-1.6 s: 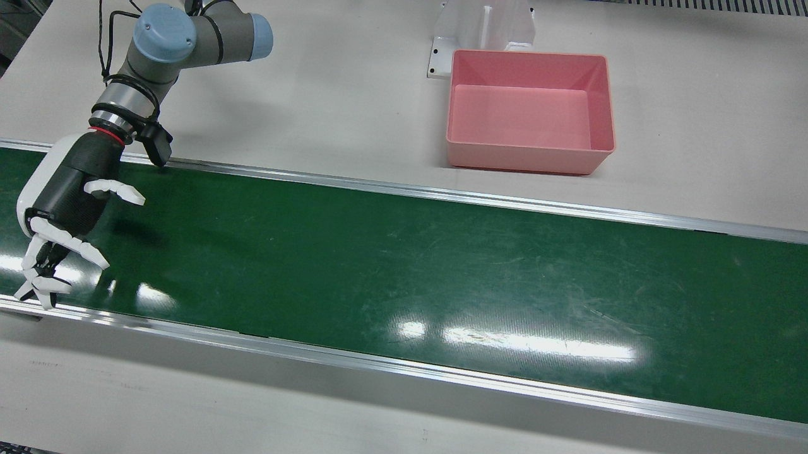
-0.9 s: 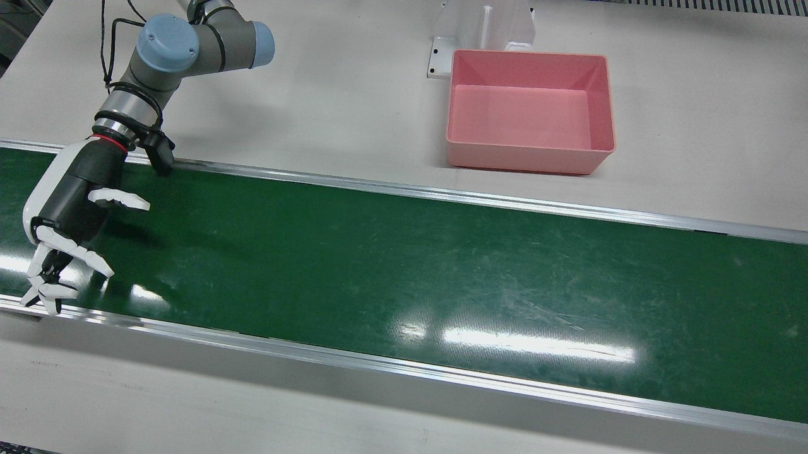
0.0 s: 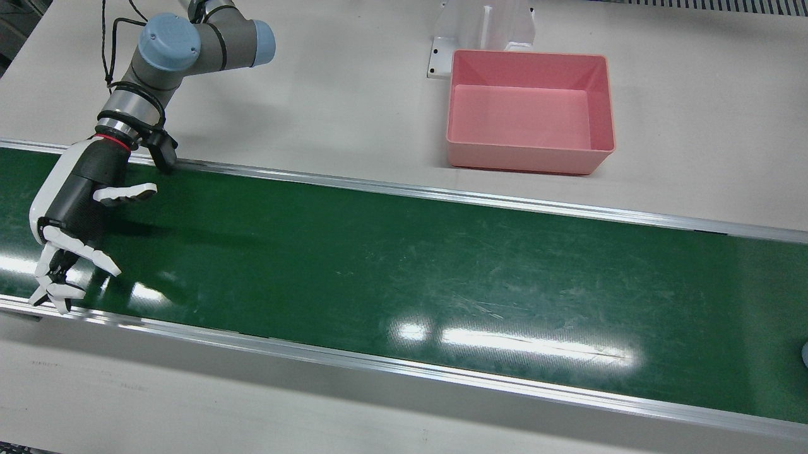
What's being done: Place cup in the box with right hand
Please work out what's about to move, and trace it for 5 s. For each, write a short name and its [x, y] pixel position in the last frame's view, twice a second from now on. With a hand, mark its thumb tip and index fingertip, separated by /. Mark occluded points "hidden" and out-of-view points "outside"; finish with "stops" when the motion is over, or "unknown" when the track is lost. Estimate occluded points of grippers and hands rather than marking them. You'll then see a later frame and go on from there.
blue plastic cup: [807, 354] [779, 344] [751, 334] [710, 325] [656, 317] [603, 309] [552, 301] [500, 294] [449, 287] [397, 279] [345, 272]
five-fingered robot hand: [155, 189]/[119, 272] [153, 191]/[113, 274] [150, 193]/[108, 276] [150, 197]/[105, 280] [152, 202]/[106, 286] [154, 206]/[107, 289] [157, 208]/[110, 290] stops

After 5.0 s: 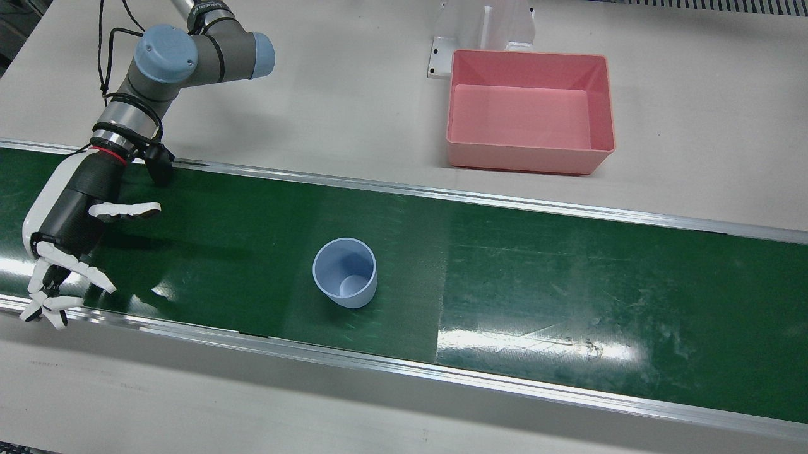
blue plastic cup: [345, 272] [299, 266] [254, 260] [214, 255] [174, 251] [152, 249] [142, 233] [136, 211] [162, 181] [283, 122] [405, 63]
five-fingered robot hand: [160, 207]/[115, 290] [165, 209]/[120, 291] [171, 211]/[126, 292] [178, 213]/[136, 292] [186, 214]/[145, 291] [183, 215]/[140, 291] [178, 200]/[133, 277] [173, 179]/[125, 258] [195, 148]/[151, 227] [298, 91]/[282, 159] [401, 34]/[413, 92]

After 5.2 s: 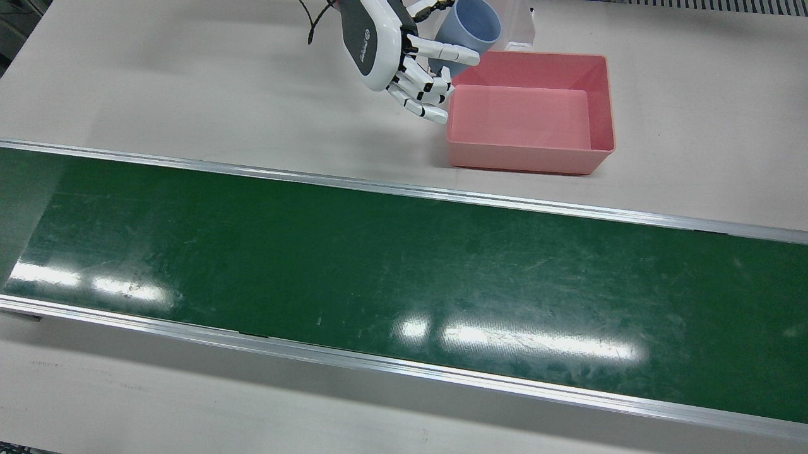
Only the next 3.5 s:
blue plastic cup: [466, 34] [498, 52] [530, 69] [548, 80] [566, 91] [574, 96] stops
five-fingered robot hand: [452, 5]/[478, 58] [484, 17]/[503, 72] [516, 29]/[528, 86] [434, 18]/[456, 80] [352, 7]/[383, 74] [249, 36]/[258, 117] [157, 88]/[125, 187] outside

